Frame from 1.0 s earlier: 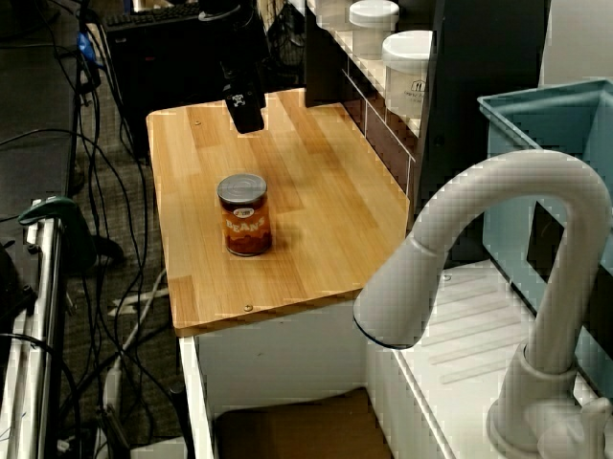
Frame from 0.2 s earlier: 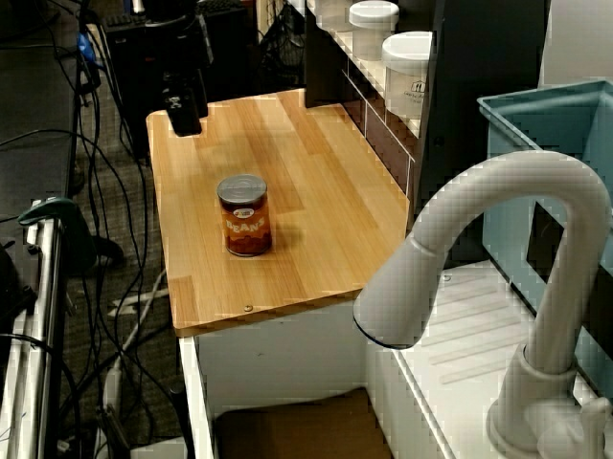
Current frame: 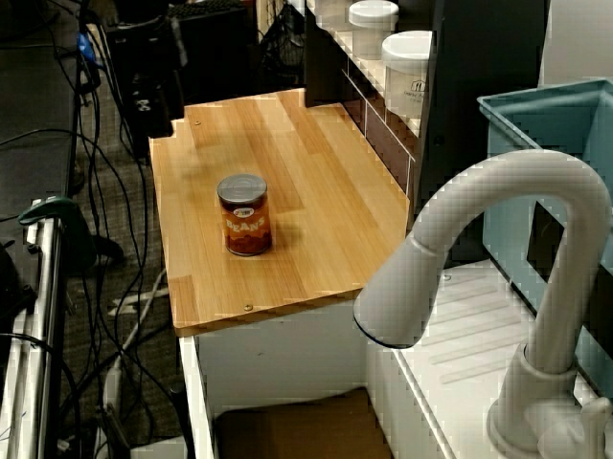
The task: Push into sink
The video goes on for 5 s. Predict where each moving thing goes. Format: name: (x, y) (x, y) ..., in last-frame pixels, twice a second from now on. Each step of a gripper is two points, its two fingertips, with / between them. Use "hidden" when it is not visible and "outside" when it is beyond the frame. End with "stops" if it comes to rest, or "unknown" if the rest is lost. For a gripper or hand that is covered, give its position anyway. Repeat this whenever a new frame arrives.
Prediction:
orange can of beans: (245, 215) (245, 215) (245, 215) (248, 221) (256, 231) (259, 235) (262, 241) (266, 248) (269, 256) stops
black robot gripper: (159, 136)/(173, 118) (184, 176)/(192, 149) (225, 185)/(237, 158) (220, 194)/(237, 170) (218, 210)/(239, 186) (211, 226)/(241, 201) (212, 235)/(248, 214) (212, 244)/(255, 227) (216, 237)/(254, 218) (233, 206)/(255, 181) (256, 220)/(267, 191)

